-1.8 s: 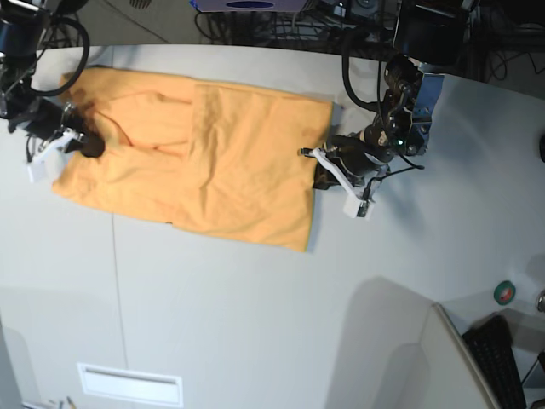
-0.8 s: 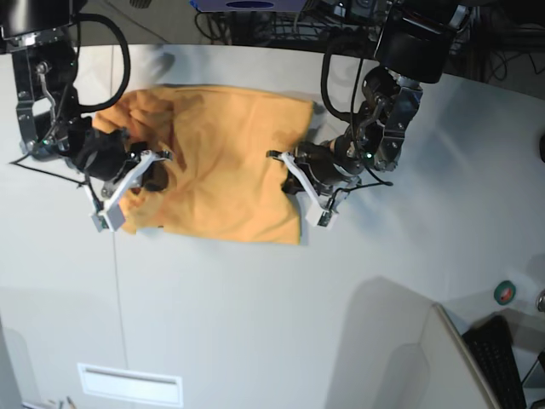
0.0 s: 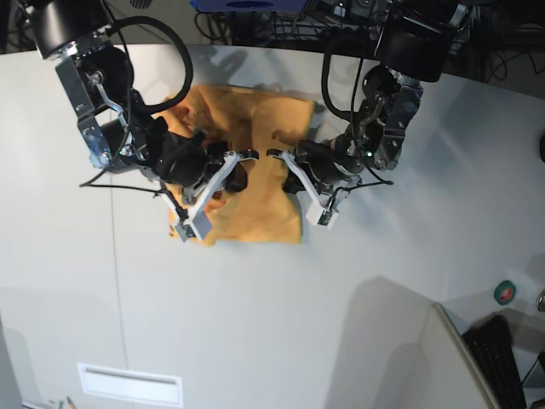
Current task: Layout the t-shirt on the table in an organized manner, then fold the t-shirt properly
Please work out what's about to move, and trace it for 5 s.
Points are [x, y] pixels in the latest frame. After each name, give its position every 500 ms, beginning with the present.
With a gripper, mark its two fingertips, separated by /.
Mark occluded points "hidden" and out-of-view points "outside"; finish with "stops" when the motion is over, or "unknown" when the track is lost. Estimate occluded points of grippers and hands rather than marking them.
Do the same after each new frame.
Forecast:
orange t-shirt: [236, 163] [237, 163] [237, 164] [242, 163] [249, 163] [256, 162] stops
robot's left gripper: [285, 186]/[285, 186] [284, 185]/[284, 185] [287, 185]/[287, 185] [338, 186]/[338, 186] [389, 177]/[389, 177] [395, 179]/[395, 179] [444, 167]/[444, 167] [443, 169]/[443, 169] [444, 171]/[444, 171] [443, 159]/[443, 159] [443, 159]/[443, 159]
robot's right gripper: [240, 192]/[238, 192] [251, 191]/[249, 191] [243, 202]/[240, 202] [245, 200]/[237, 199] [299, 201]/[289, 202] [349, 195]/[340, 199] [196, 211]/[196, 211] [268, 166]/[268, 166] [316, 136]/[315, 136] [288, 192]/[276, 194] [266, 202]/[255, 203]

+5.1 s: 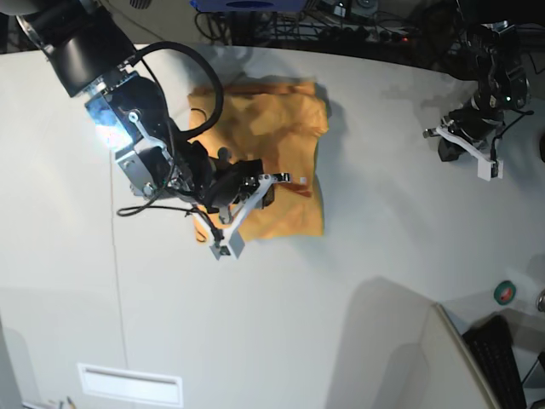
robot's left gripper: [443, 159]/[443, 159] [443, 159]/[443, 159] [443, 159]/[443, 159] [443, 159]/[443, 159] [443, 159]/[443, 159] [443, 159]/[443, 159] [443, 159]/[443, 159] [443, 159]/[443, 159] [443, 165]/[443, 165] [413, 183]/[402, 183] [320, 186]/[280, 184]
robot's right gripper: [269, 204]/[258, 205] [299, 182]/[288, 182] [261, 198]/[250, 196] [272, 217]/[271, 217] [251, 208]/[250, 208] [233, 206]/[232, 205] [255, 208]/[255, 208] [278, 229]/[277, 229] [317, 263]/[317, 263] [193, 290]/[192, 289] [68, 246]/[68, 246]

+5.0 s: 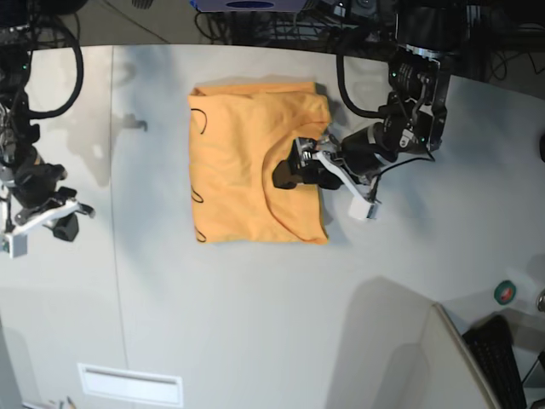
orange t-shirt: [256, 163] [267, 153] [279, 144] [278, 149] [257, 160] [243, 165] [243, 165] [244, 161] stops
robot's left gripper: [320, 186]/[280, 184] [311, 172]/[285, 175] [309, 170]/[304, 167] [285, 187]/[285, 181] [241, 199]/[241, 193] [237, 200]/[237, 194] [225, 278]/[220, 226] [258, 165]/[258, 165] [264, 131]/[264, 131] [355, 123]/[355, 123] [376, 12]/[376, 12]
robot's right gripper: [68, 246]/[68, 246] [42, 237]/[41, 237] [36, 237]/[36, 237] [27, 204]/[26, 204] [17, 185]/[17, 184] [19, 185]/[18, 185] [37, 192]/[36, 192] [165, 150]/[164, 150] [181, 121]/[180, 121] [109, 80]/[109, 80] outside

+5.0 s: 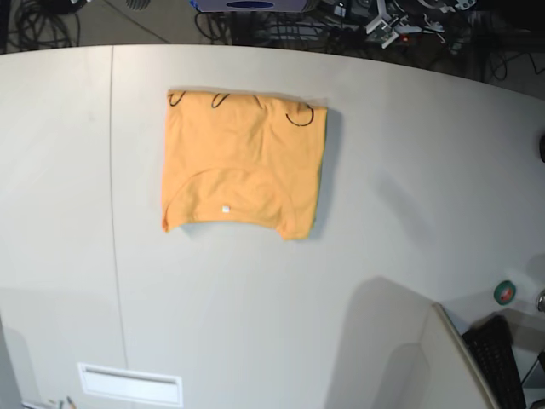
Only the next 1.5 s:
robot's left gripper: [376, 12]/[376, 12] outside outside outside

